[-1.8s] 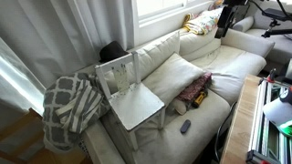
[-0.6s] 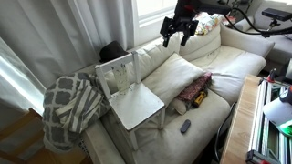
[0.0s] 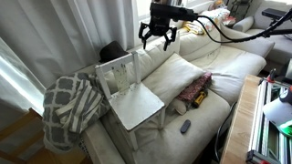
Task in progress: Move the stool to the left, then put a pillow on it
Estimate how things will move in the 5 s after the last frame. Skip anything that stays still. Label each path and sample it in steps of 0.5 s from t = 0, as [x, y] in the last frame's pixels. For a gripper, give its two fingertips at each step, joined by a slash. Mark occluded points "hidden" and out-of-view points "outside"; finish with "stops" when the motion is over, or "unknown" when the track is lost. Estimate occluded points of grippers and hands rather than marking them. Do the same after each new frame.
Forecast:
small white wooden chair: [131, 100] [131, 100] [131, 100] [131, 100] [131, 100] [131, 100] [129, 100] [130, 101] [132, 102] [134, 102] [135, 105]
gripper: [164, 50]/[145, 49] [156, 52]/[137, 49] [137, 61]/[122, 54] [124, 67]/[110, 59] [116, 73]/[103, 64] [112, 73]/[103, 64] [106, 73]/[103, 69] [101, 75]/[98, 73] [108, 76]/[104, 75] [118, 71]/[114, 72] [121, 75]/[117, 76]

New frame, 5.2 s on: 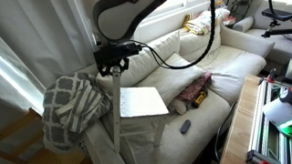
small white wooden chair: [136, 106] [134, 110] [131, 114] [127, 118] [123, 120] [121, 122] stops
gripper: [120, 76]/[116, 78] [116, 82]/[111, 85] [114, 85]/[110, 88] [108, 85]/[101, 93] [112, 69]/[98, 83] [129, 45]/[114, 55] [134, 45]/[120, 54] [150, 58]/[138, 62] [160, 64]/[149, 68] [170, 70]/[159, 73] [179, 77]/[168, 79]

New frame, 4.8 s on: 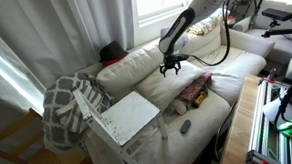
cream pillow: [169, 80] [169, 80] [169, 80] [169, 80] [169, 80] [168, 80] [171, 80] [181, 80] [180, 77] [172, 77] [165, 81]
gripper: [176, 74]/[165, 77] [179, 82]/[169, 82] [182, 86]/[172, 84] [181, 87]/[172, 83] [178, 87]/[173, 84] [176, 84]/[175, 84] [177, 74]/[176, 74] [178, 60]/[177, 61] [171, 50]/[170, 51] [158, 47]/[158, 48] [150, 49]/[149, 49]

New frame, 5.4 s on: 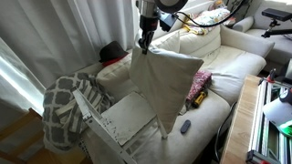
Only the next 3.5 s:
cream pillow: [164, 83] [138, 87] [138, 97] [145, 101] [146, 104] stops
gripper: [145, 53]/[145, 53] [125, 52]/[125, 53] [121, 72]/[120, 73] [122, 76]/[121, 76] [131, 69]/[127, 73] [156, 56]/[151, 63] [161, 39]/[158, 44] [167, 17]/[166, 16]

